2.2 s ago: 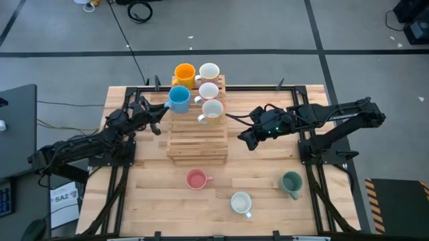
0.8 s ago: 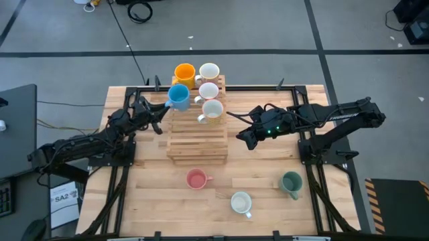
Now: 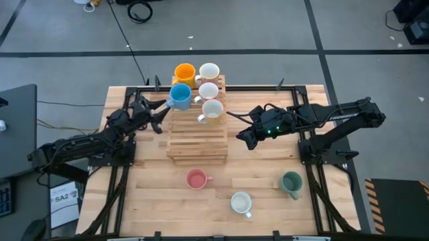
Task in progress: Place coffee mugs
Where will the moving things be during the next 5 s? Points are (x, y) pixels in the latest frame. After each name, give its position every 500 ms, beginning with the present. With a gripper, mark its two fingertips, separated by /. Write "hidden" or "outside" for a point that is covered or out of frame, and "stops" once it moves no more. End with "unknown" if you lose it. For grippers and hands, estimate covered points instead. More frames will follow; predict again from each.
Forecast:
robot's left gripper: (167, 101)/(170, 107) (164, 91)/(167, 98) (155, 86)/(160, 93) (166, 90)/(171, 97) (168, 84)/(174, 90) (159, 89)/(164, 96) (163, 114)/(165, 122) (164, 118)/(165, 126) stops
robot's right gripper: (236, 137)/(239, 134) (236, 137)/(239, 134) (236, 137)/(239, 135) (236, 137)/(239, 135) (236, 137)/(239, 135) (237, 138)/(239, 135) (250, 163)/(250, 158) (277, 172)/(276, 166) (289, 177)/(289, 171) (293, 174)/(292, 169) (291, 175)/(291, 173)

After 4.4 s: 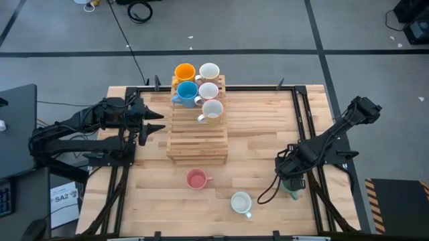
green mug: (290, 183) (289, 184) (287, 185) (276, 180) (257, 169) (247, 155) (240, 143) (239, 142) stops
robot's left gripper: (164, 118)/(165, 126) (164, 118)/(166, 126) (164, 118)/(166, 126) (164, 118)/(166, 126) (176, 120)/(176, 128) (198, 138)/(197, 147) (216, 143)/(216, 152) (223, 142)/(224, 151) (226, 139)/(228, 148) (232, 138)/(233, 145) (230, 136)/(232, 141)
robot's right gripper: (293, 175)/(292, 169) (291, 175)/(291, 171) (291, 176)/(291, 175) (283, 176)/(284, 176) (266, 166)/(266, 166) (255, 152)/(256, 152) (250, 143)/(251, 143) stops

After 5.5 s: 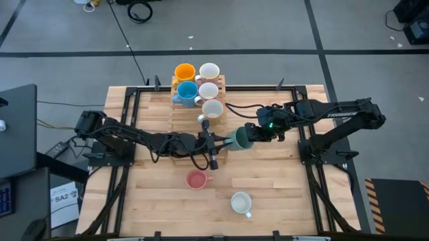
green mug: (239, 139) (239, 139) (239, 139) (239, 140) (236, 139) (221, 129) (188, 112) (173, 112) (176, 117) (177, 117) (179, 115)
robot's left gripper: (231, 139)/(231, 141) (231, 139)/(231, 141) (231, 139)/(231, 141) (231, 139)/(231, 141) (229, 140)/(229, 142) (211, 131)/(211, 133) (174, 111)/(175, 113) (164, 114)/(165, 116) (167, 122)/(168, 123) (167, 120)/(168, 122) (170, 117)/(171, 118)
robot's right gripper: (250, 142)/(250, 142) (250, 142)/(250, 143) (248, 142)/(251, 143) (248, 143)/(252, 143) (255, 135)/(259, 134) (264, 128)/(267, 126) (259, 136)/(262, 133) (255, 137)/(258, 135) (252, 137)/(255, 134) (249, 136)/(252, 134) (249, 136)/(252, 133)

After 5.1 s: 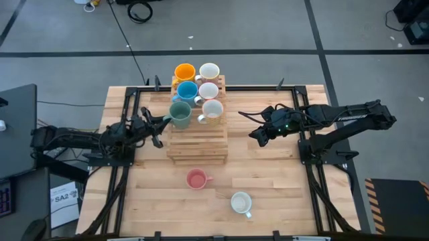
robot's left gripper: (170, 117)/(171, 118) (171, 117)/(171, 119) (171, 117)/(172, 120) (170, 114)/(172, 120) (169, 113)/(172, 120) (172, 115)/(175, 122) (173, 113)/(177, 120) (177, 114)/(181, 121) (175, 111)/(179, 118) (174, 113)/(178, 120) (168, 114)/(172, 122)

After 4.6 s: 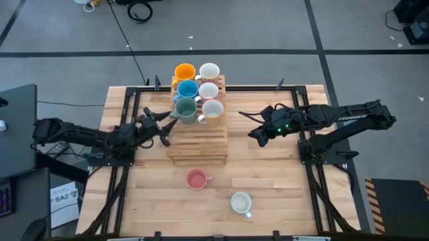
pink mug: (197, 179) (197, 179) (197, 179) (197, 179) (197, 179) (197, 179) (197, 179) (197, 179) (195, 181) (194, 186) (195, 191)
robot's left gripper: (173, 113)/(178, 120) (168, 116)/(171, 123) (167, 125)/(169, 134) (178, 147)/(178, 157) (179, 178)/(181, 185) (180, 177)/(186, 179) (185, 177)/(191, 178) (184, 178)/(190, 180) (182, 183)/(188, 185) (184, 182)/(187, 184) (184, 185)/(184, 185)
robot's right gripper: (248, 135)/(251, 133) (247, 135)/(250, 133) (247, 139)/(249, 136) (244, 137)/(246, 133) (243, 143)/(244, 139) stops

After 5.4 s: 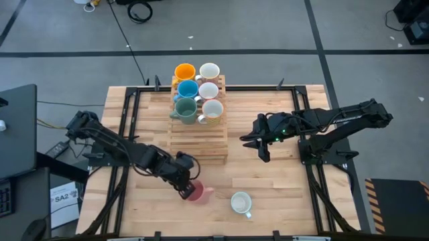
pink mug: (198, 192) (203, 157) (190, 132) stops
robot's left gripper: (189, 183)/(189, 183) (197, 146)/(197, 146) (184, 121)/(184, 121) (183, 121)/(183, 122) (189, 124)/(189, 125) (190, 124)/(190, 124) (190, 123)/(190, 125) (190, 120)/(190, 125) (192, 117)/(193, 121) (178, 145)/(178, 148) (170, 149)/(171, 151)
robot's right gripper: (243, 146)/(243, 140) (242, 145)/(242, 140) (242, 145)/(242, 140) (238, 143)/(238, 138) (237, 142)/(237, 137) (237, 142)/(237, 137) (237, 142)/(237, 137) (237, 142)/(237, 137) (230, 144)/(230, 139) (219, 143)/(219, 137) (215, 137)/(216, 131)

